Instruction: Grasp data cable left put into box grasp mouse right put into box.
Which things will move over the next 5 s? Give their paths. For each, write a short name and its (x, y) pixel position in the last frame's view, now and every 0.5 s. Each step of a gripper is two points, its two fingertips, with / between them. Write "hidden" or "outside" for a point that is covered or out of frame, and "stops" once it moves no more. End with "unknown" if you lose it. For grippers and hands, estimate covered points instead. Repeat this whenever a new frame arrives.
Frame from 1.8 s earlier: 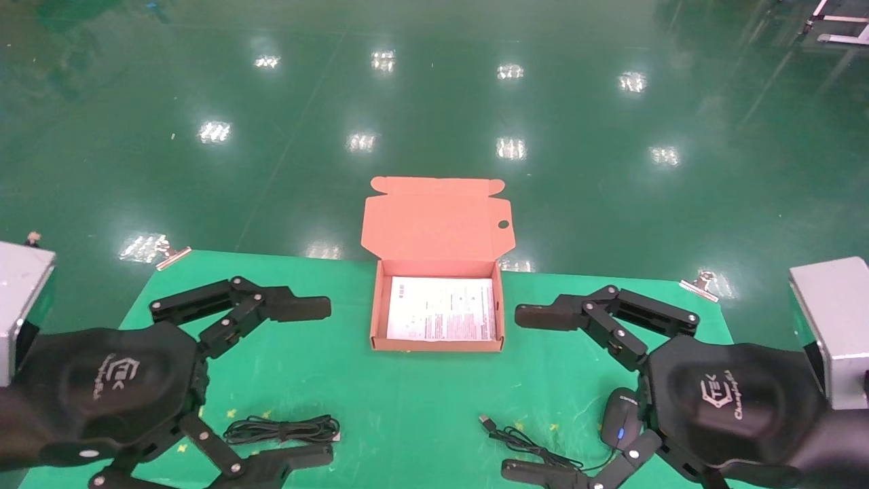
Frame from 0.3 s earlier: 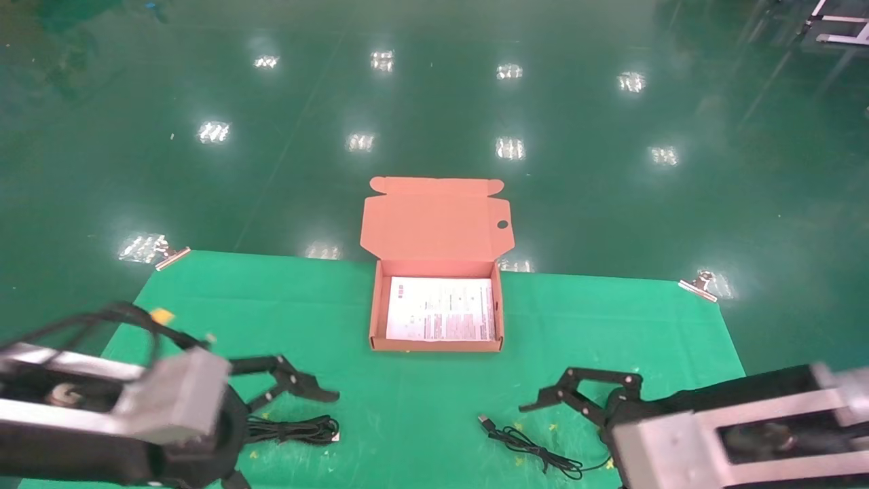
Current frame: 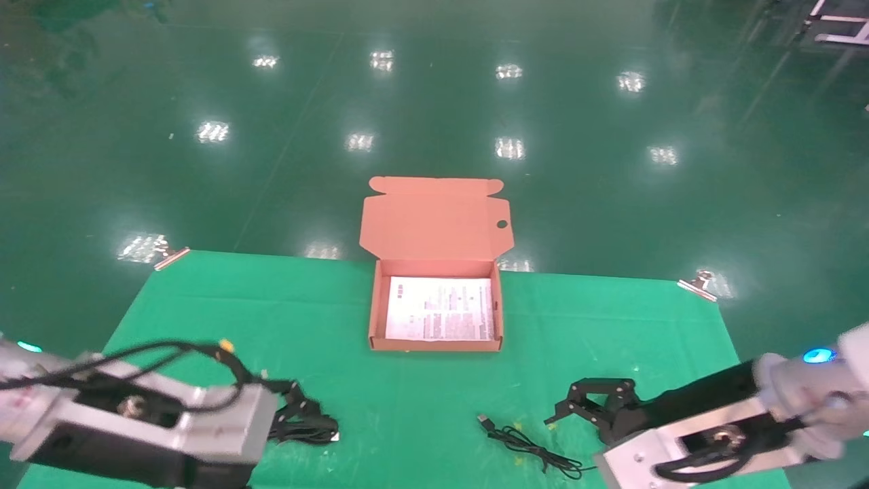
bundled black data cable: (282, 431) (282, 431) (282, 431) (282, 431) (282, 431) (282, 431) (282, 431) (284, 429) (289, 391) (299, 299) (310, 206)
black wired mouse: (621, 417) (621, 417) (621, 417) (621, 417) (621, 417) (621, 417) (621, 417) (621, 417) (604, 384) (563, 301) (521, 217)
robot's left gripper: outside/(324, 441) outside/(297, 447) (281, 482)/(288, 422) (280, 469)/(283, 414) (274, 467)/(278, 413) (269, 465)/(275, 412) (271, 460)/(277, 417) (275, 451)/(278, 429) (278, 440)/(279, 432) (285, 361)/(286, 354) (305, 234)/(305, 227)
robot's right gripper: outside/(554, 440) outside/(578, 439) outside/(574, 436) outside/(560, 436) outside/(552, 436) outside/(553, 432) (563, 487)/(553, 436) (559, 478)/(552, 447) (557, 462)/(555, 454) (571, 363)/(571, 360) (516, 185)/(516, 182)

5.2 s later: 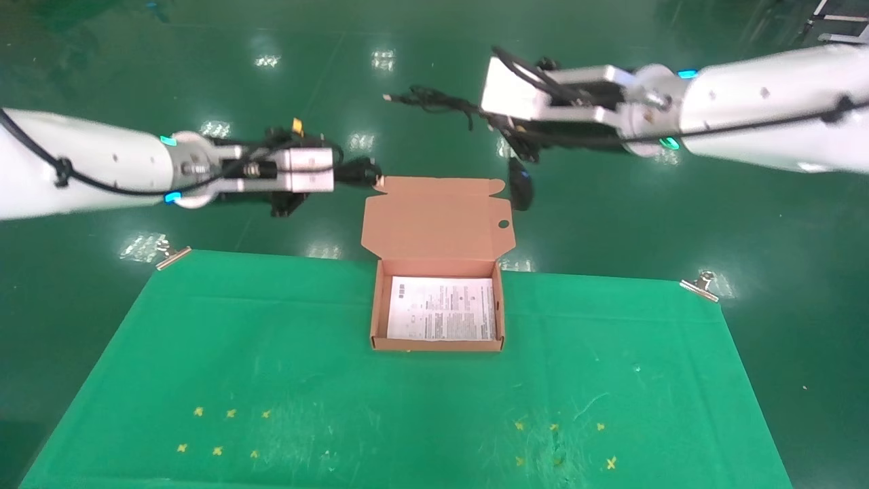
bundled black data cable: (316, 173) (316, 133) (295, 159) (265, 179) (265, 179) (265, 179) (265, 179) (278, 189) (344, 237) (409, 277) (434, 293)
black wired mouse: (520, 183) (436, 149) (434, 192) (437, 235) (421, 278) (402, 316) (414, 325) (413, 326) (420, 326) stops
robot's left gripper: (311, 194)/(311, 187) (309, 150)/(308, 143) (279, 174)/(279, 167) (253, 191)/(252, 184) (252, 192)/(251, 184) (251, 192)/(251, 184) (251, 192)/(251, 185) (274, 206)/(274, 199) (351, 248)/(352, 241) (406, 290)/(406, 283) (424, 304)/(425, 298)
robot's right gripper: (483, 132)/(484, 128) (420, 79)/(420, 74) (411, 115)/(411, 111) (410, 177)/(410, 173) (397, 232)/(398, 228) (389, 269)/(390, 266) (425, 288)/(426, 285) (438, 295)/(440, 290) (492, 281)/(499, 263) (551, 287)/(564, 247) (573, 294)/(589, 245)

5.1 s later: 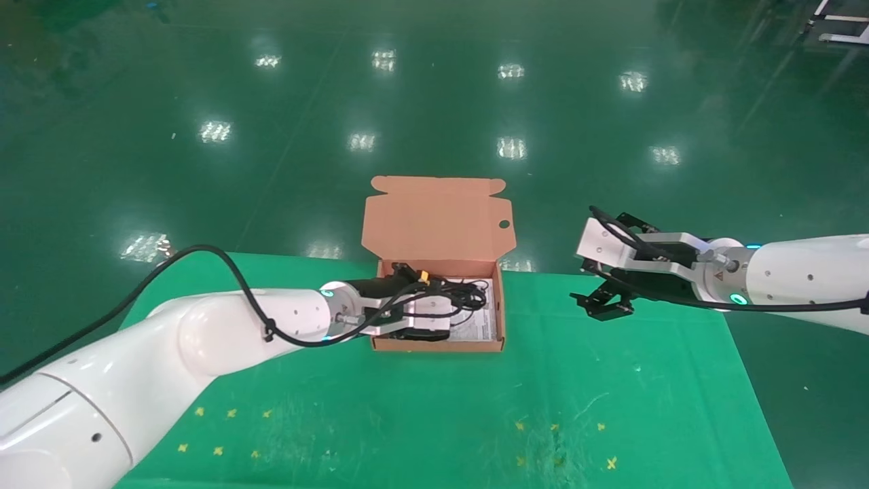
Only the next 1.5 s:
robot's left gripper: (425, 304)/(425, 297) (424, 303)/(425, 292) (417, 257)/(416, 230) (414, 282)/(403, 238)
robot's right gripper: (573, 295)/(590, 245) (574, 288)/(591, 238) (587, 256)/(600, 200) (560, 296)/(575, 240)

